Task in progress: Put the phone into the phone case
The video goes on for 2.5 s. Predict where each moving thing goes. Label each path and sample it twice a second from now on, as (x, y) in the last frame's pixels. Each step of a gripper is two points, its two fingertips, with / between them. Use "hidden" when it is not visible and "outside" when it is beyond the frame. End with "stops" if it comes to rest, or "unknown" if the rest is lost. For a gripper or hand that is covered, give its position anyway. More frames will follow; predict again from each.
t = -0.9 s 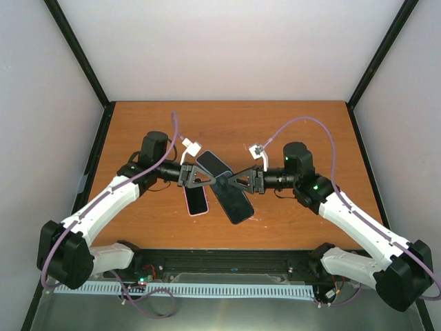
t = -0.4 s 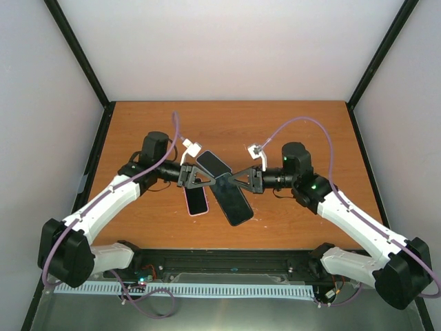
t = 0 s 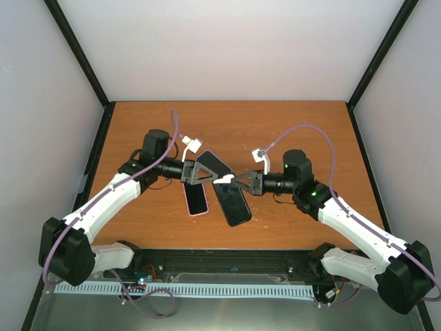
black phone: (232, 201) (235, 186) (242, 183) (246, 186) (249, 189) (252, 191)
robot's left gripper: (215, 176)/(217, 177) (211, 179)/(216, 177) (204, 169)/(215, 167) (176, 157)/(197, 157) (173, 159)/(195, 160) (167, 158)/(189, 156)
robot's right gripper: (232, 180)/(233, 179) (242, 168)/(243, 169) (250, 166)/(251, 167) (253, 172)/(254, 172) (252, 172)/(258, 174) (254, 165)/(274, 170)

